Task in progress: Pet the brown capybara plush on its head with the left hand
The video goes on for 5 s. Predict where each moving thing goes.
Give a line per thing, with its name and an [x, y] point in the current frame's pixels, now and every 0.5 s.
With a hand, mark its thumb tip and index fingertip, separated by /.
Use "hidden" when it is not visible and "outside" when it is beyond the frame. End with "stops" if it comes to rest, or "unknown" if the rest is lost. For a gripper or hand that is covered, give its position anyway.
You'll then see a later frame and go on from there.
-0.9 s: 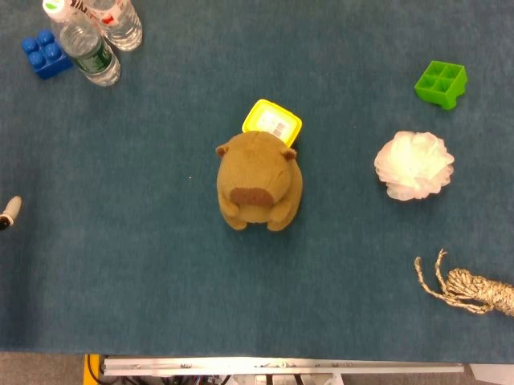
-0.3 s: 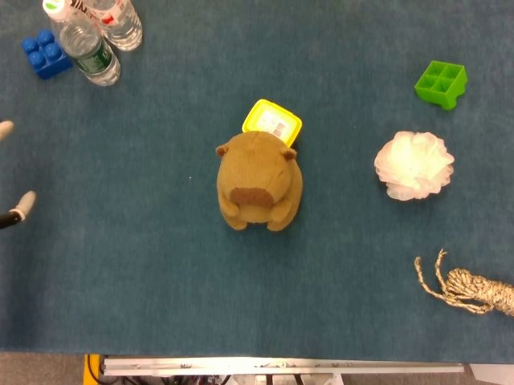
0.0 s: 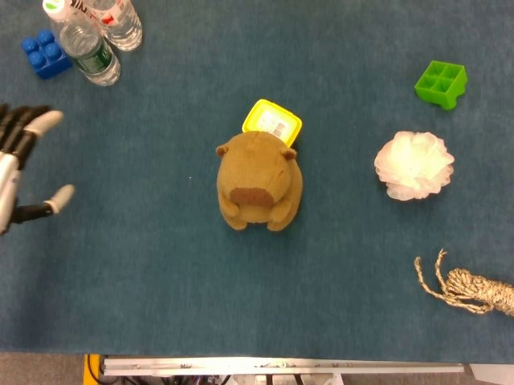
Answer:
brown capybara plush: [259, 181] [259, 181] [259, 181] [259, 181] [259, 181] [255, 179] [253, 178] [256, 179] [255, 178] [252, 177] [250, 176]
five-fingered robot hand: [71, 187]/[61, 115] [160, 203]/[166, 122] [210, 208]/[230, 135] [249, 214]/[275, 142] [280, 212]/[303, 147] [276, 202]/[294, 140] [276, 201]/[293, 134] [283, 212]/[304, 139] [282, 208]/[302, 135] [280, 204]/[298, 129] [279, 201]/[294, 128]

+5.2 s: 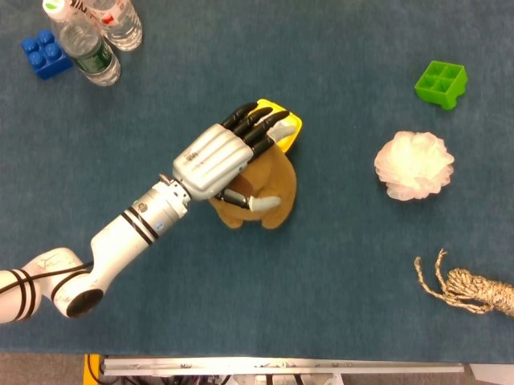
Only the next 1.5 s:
five-fingered robot hand: [279, 200]/[293, 128] [272, 188]/[285, 115] [225, 170]/[230, 89] [129, 167]/[122, 77]

